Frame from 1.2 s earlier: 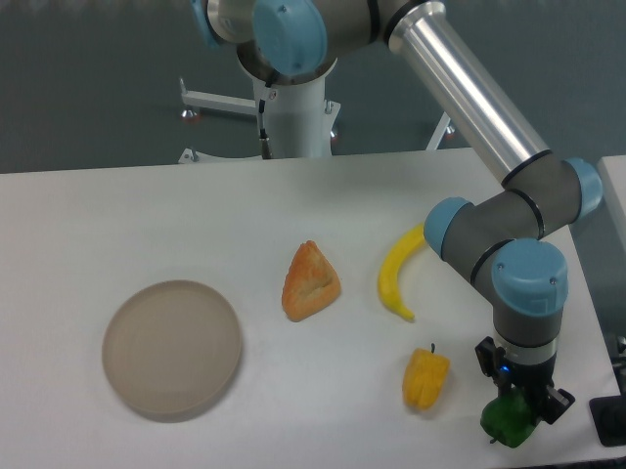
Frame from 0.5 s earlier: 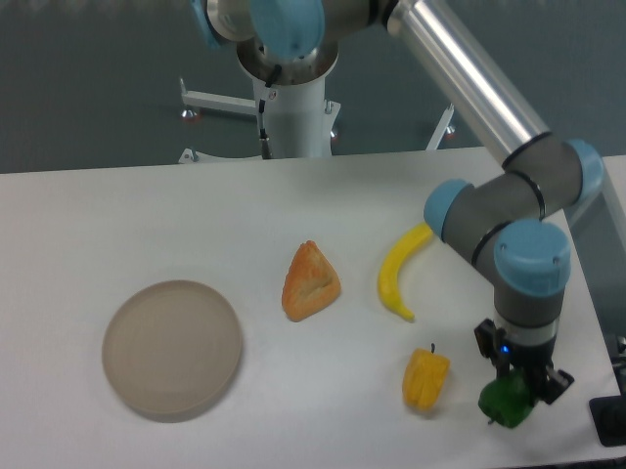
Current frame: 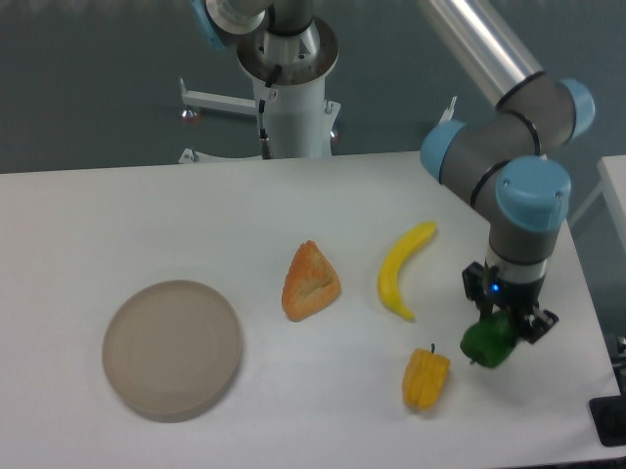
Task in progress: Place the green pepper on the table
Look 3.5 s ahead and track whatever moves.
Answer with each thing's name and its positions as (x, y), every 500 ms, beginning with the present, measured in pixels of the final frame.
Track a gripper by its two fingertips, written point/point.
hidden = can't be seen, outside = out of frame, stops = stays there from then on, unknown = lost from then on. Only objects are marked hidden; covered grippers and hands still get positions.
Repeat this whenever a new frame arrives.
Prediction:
green pepper: (489, 341) (475, 296) (458, 288) (448, 294) stops
gripper: (503, 337)/(495, 331) (491, 281)/(485, 276) (466, 288)/(460, 283) (461, 289)/(455, 284) (460, 290)/(453, 285) (471, 296)/(445, 276) (490, 297)/(446, 268) (486, 297)/(438, 270)

